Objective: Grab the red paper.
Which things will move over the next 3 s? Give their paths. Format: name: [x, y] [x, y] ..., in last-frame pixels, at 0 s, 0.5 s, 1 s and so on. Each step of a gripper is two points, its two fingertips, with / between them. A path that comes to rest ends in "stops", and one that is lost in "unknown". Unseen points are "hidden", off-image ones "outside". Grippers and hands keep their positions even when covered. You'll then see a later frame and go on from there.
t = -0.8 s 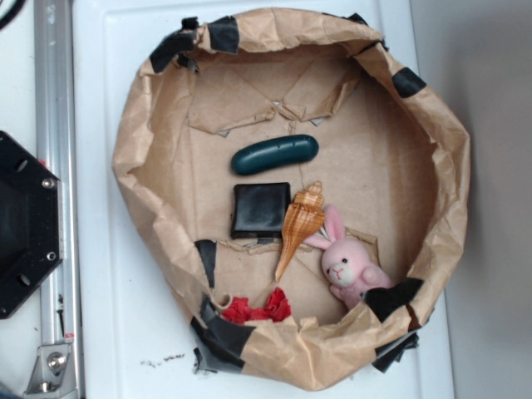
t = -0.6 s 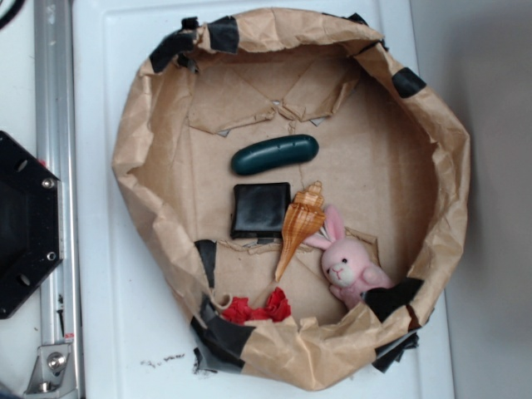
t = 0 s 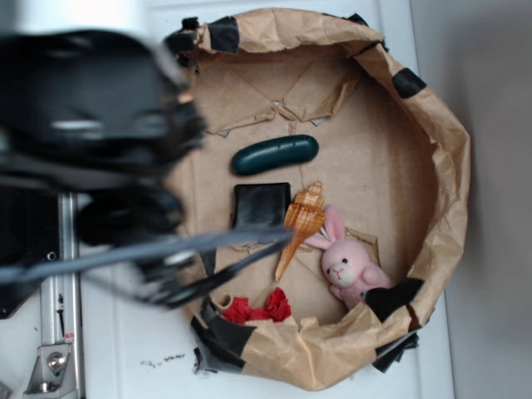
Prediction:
crumpled red paper: [256, 313] [256, 313] [256, 313] [255, 314] [251, 316] [261, 268] [272, 187]
black robot gripper: [137, 112]/[162, 212] [204, 172]/[282, 233] [226, 253]/[305, 296] [230, 292]/[296, 326] [239, 303]/[275, 322] [256, 254]/[281, 268] [267, 168]/[296, 184]

